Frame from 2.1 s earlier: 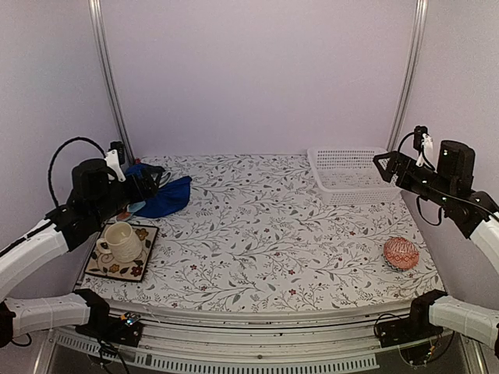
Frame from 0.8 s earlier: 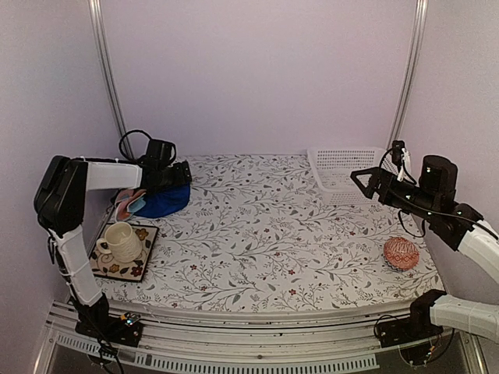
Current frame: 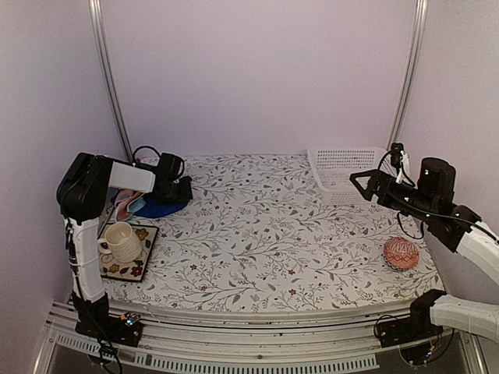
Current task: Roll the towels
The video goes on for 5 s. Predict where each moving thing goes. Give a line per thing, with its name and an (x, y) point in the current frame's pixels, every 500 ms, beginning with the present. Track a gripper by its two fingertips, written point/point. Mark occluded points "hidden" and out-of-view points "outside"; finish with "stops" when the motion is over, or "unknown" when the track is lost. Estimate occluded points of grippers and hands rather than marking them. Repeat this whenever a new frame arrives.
dark blue towel: (160, 194) (161, 194) (170, 194) (203, 184) (223, 153) (194, 173) (227, 173) (225, 175) (181, 172) (155, 166) (130, 157)
light blue and orange polka-dot towel: (135, 199) (136, 199) (150, 202) (195, 200) (218, 199) (215, 230) stops
robot's left gripper: (172, 197)/(189, 193) (182, 197)/(182, 197) (191, 186)/(191, 186) (224, 168)/(224, 168) (180, 98)/(180, 98) (197, 109)/(197, 109) (229, 118)/(229, 118) (221, 120)/(221, 120) (129, 77)/(129, 77) (113, 81)/(113, 81) (91, 78)/(91, 78)
robot's right gripper: (351, 177)/(369, 185) (350, 177)/(368, 185) (349, 178)/(367, 185) (347, 179)/(365, 185) (345, 180)/(363, 186) (344, 179)/(363, 185) (344, 179)/(362, 185) (343, 181)/(362, 187) (343, 182)/(361, 187) (340, 183)/(359, 188) (338, 185)/(357, 190)

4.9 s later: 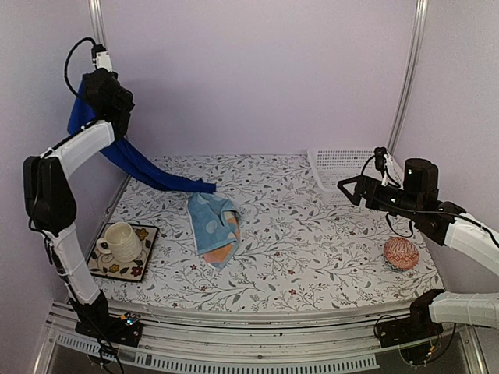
dark blue towel: (126, 153) (158, 184) stops
light blue and orange polka-dot towel: (215, 229) (215, 229) (215, 229) (215, 229) (215, 229) (215, 229) (215, 229) (228, 219) (229, 216) (235, 219) (247, 224)
robot's left gripper: (86, 77)/(86, 77) (139, 123)/(153, 127) (186, 158)/(214, 162) (206, 225)/(231, 236) (207, 237)/(226, 249) (209, 240)/(220, 248) (221, 231)/(221, 231) (222, 191)/(222, 191) (223, 182)/(223, 182) stops
robot's right gripper: (338, 185)/(357, 190) (338, 185)/(356, 190) (333, 190)/(352, 194) (330, 192)/(349, 195) (330, 192)/(349, 195) (330, 192)/(349, 195) (324, 195)/(343, 196) (269, 239)/(289, 228) (248, 241)/(267, 222) (244, 223)/(249, 219) (265, 214)/(266, 214)

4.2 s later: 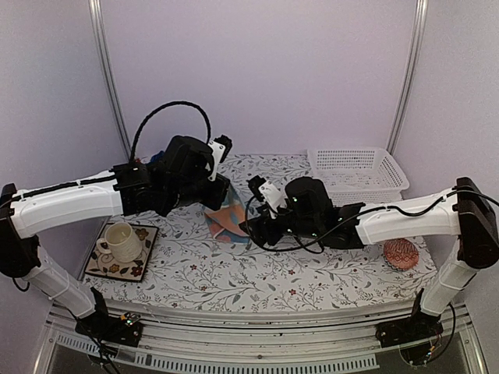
light blue and orange polka-dot towel: (229, 216) (241, 221) (252, 226) (263, 231) (264, 232) (264, 233) (266, 235) (268, 237) (276, 232) (314, 220) (328, 221)
robot's left gripper: (224, 182)/(224, 182) (221, 180)/(221, 180) (245, 197)/(245, 197) (287, 230)/(287, 230) (300, 226)/(300, 226) (297, 217)/(297, 217) (298, 214)/(298, 214) (298, 215)/(298, 215) (263, 192)/(288, 202) (230, 196)/(253, 211) (259, 215)/(273, 226)
robot's right gripper: (240, 227)/(257, 212) (251, 223)/(252, 223) (287, 205)/(288, 205) (319, 229)/(339, 220) (300, 249)/(318, 229) (296, 238)/(315, 222) (288, 239)/(307, 230) (289, 233)/(291, 232) (305, 205)/(306, 205) (343, 161)/(344, 161) (358, 162)/(358, 162)

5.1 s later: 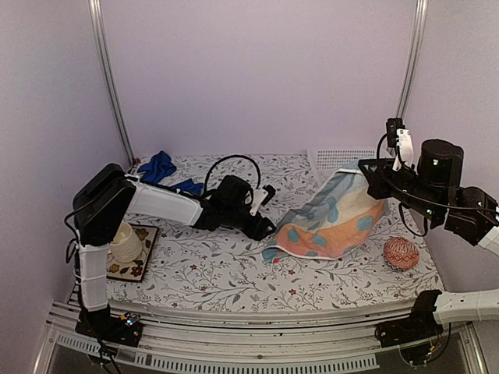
light blue and orange polka-dot towel: (330, 221) (329, 222) (327, 224) (326, 224) (325, 225) (307, 224) (293, 223) (284, 223) (274, 223) (268, 237) (271, 233)
robot's left gripper: (261, 219)/(274, 229) (269, 220)/(281, 228) (264, 220)/(275, 226) (269, 220)/(278, 226) (281, 227)/(282, 227) (255, 219)/(255, 219) (215, 198)/(215, 198) (198, 221)/(198, 221) (177, 185)/(177, 185) (183, 206)/(183, 206) (202, 205)/(202, 205)
robot's right gripper: (360, 163)/(360, 163) (357, 171)/(357, 170) (353, 172)/(353, 172) (351, 173)/(351, 173) (350, 173)/(350, 173) (349, 175)/(349, 175) (333, 191)/(334, 191) (330, 217)/(330, 217) (351, 189)/(352, 189) (359, 201)/(359, 201) (347, 203)/(347, 203)

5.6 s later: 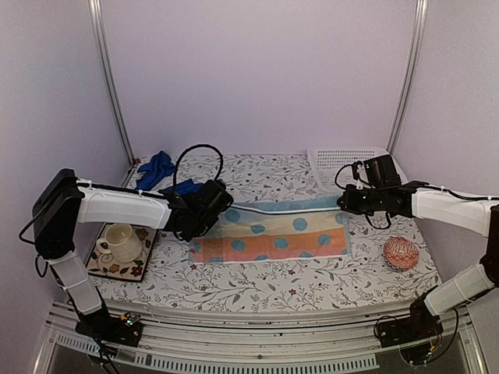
light blue and orange polka-dot towel: (271, 231) (271, 236) (271, 241) (271, 245) stops
robot's left gripper: (197, 209)/(197, 209) (195, 217)/(195, 217) (202, 223)/(202, 223) (199, 230)/(199, 230) (200, 244)/(200, 244) (190, 241)/(202, 255) (176, 211)/(205, 227) (182, 214)/(208, 224) (194, 226)/(219, 237) (196, 227)/(220, 239) (195, 230)/(219, 242)
robot's right gripper: (339, 202)/(339, 202) (348, 208)/(348, 208) (349, 221)/(349, 221) (350, 236)/(351, 237) (351, 240)/(352, 240) (346, 243)/(354, 245) (348, 227)/(358, 230) (342, 219)/(352, 222) (344, 226)/(352, 229) (346, 231)/(348, 232) (347, 230)/(348, 230)

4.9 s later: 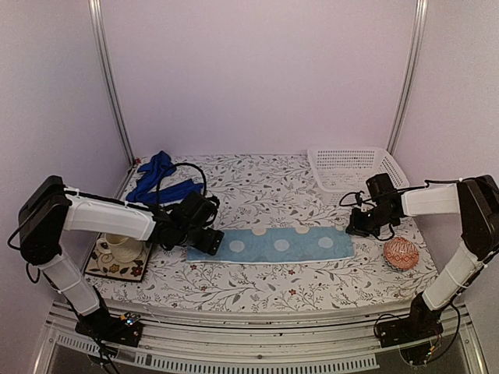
robot's left gripper: (195, 229)/(220, 241) (191, 233)/(215, 245) (187, 236)/(209, 246) (185, 236)/(205, 244) (178, 224)/(207, 233) (202, 226)/(226, 233) (192, 230)/(215, 233) (184, 222)/(212, 226) (194, 253)/(221, 256) (205, 249)/(232, 253) (203, 244)/(231, 248)
robot's right gripper: (348, 231)/(348, 231) (347, 226)/(347, 226) (349, 224)/(349, 224) (349, 226)/(350, 226) (343, 209)/(352, 211) (326, 223)/(334, 227) (331, 225)/(340, 230) (338, 208)/(350, 214) (337, 220)/(350, 225) (342, 234)/(356, 240) (340, 236)/(349, 240)

